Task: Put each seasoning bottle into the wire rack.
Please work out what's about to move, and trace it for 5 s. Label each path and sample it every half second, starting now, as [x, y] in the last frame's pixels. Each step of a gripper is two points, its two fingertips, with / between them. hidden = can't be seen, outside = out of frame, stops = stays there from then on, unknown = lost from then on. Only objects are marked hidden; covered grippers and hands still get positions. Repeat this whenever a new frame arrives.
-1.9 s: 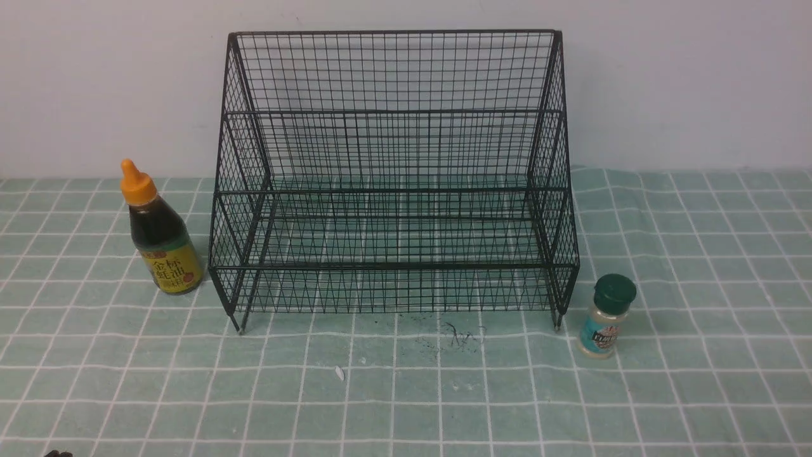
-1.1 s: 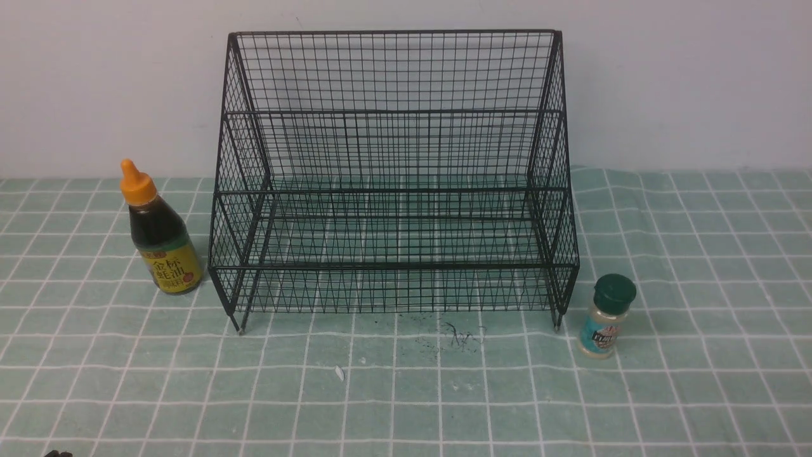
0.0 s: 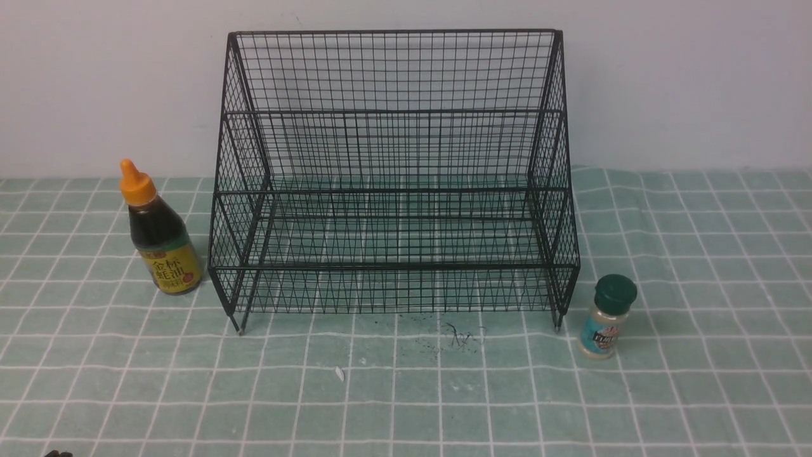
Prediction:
small shaker bottle with green cap: [608, 316] [608, 316] [608, 316] [608, 316] [636, 300] [540, 192] [519, 246] [515, 260] stops
robot's right gripper: outside outside [629, 275]/[672, 266] [592, 292]/[642, 283] [622, 280]/[657, 273] [536, 164]/[572, 153] [503, 229]/[533, 218] [497, 252]/[538, 237] [635, 39]/[666, 33] outside outside

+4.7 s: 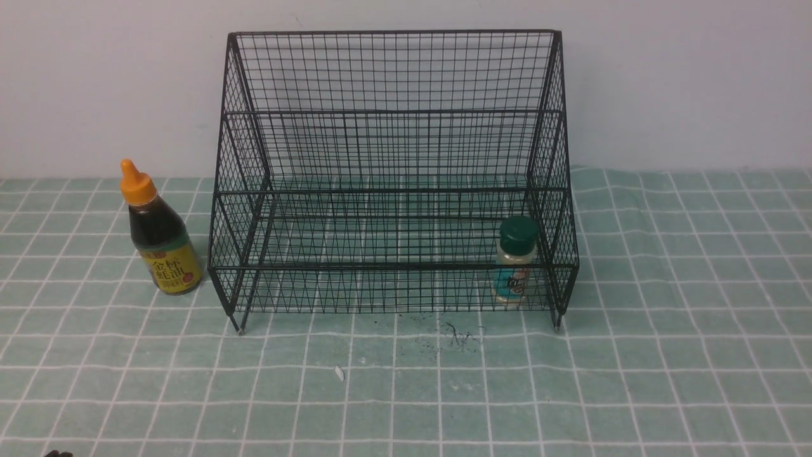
robot's left gripper: outside outside outside outside outside outside outside outside outside [149, 323]/[149, 323] [85, 155]/[92, 154]

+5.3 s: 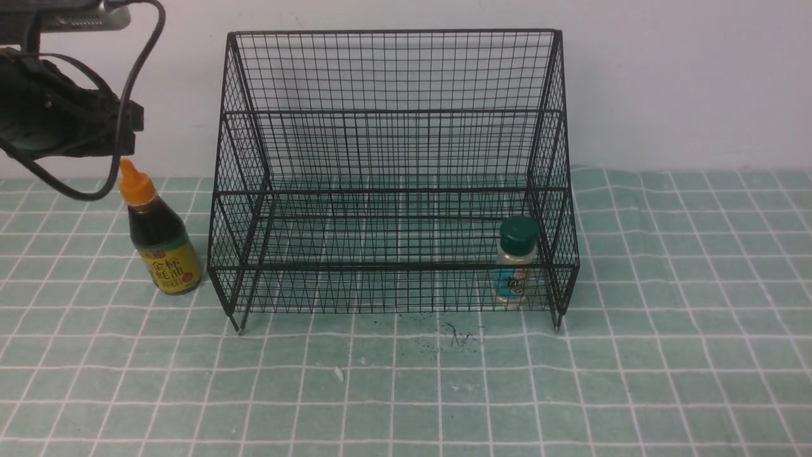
dark sauce bottle with orange cap: [160, 234] [153, 232] [129, 194] [181, 145] [269, 132] [284, 172] [293, 196] stops
robot's left gripper: [90, 144]/[131, 142] [121, 192]/[169, 188] [107, 161]/[140, 161] outside [256, 76]/[286, 81] [275, 152]/[302, 156] [253, 105]/[295, 111] outside [100, 218]/[100, 218] [88, 276]/[88, 276] [30, 422]/[30, 422]

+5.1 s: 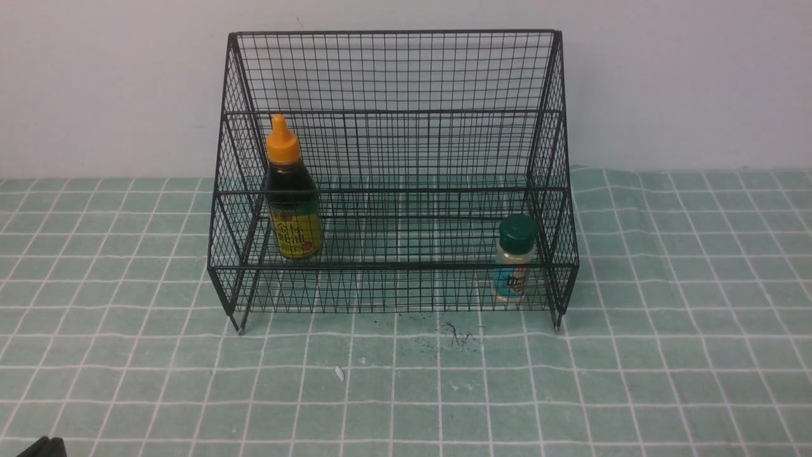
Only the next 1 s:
robot's left gripper: [54, 453]/[54, 453] outside outside

